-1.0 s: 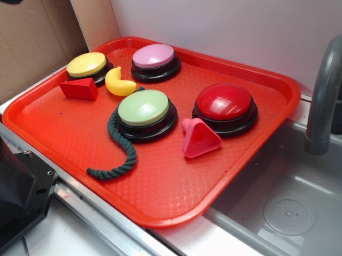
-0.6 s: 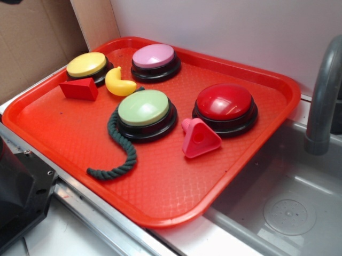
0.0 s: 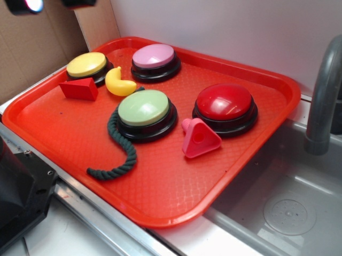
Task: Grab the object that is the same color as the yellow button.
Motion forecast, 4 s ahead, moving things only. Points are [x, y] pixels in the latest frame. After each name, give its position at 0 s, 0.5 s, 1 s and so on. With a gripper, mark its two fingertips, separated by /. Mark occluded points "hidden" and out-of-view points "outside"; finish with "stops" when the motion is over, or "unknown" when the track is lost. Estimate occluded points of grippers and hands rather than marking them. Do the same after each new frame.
yellow toy banana: [118, 84] [118, 84] [118, 84] [118, 84] [118, 84] [116, 84] [112, 78] [105, 63] [98, 47]
robot's right gripper: [41, 17]/[84, 11] [81, 46]/[125, 30] [96, 74]/[132, 54] [101, 92]/[134, 72] [107, 103]/[138, 81] [111, 102]/[135, 85] [112, 101]/[131, 89] [97, 69]/[120, 59] [77, 52]/[100, 50]

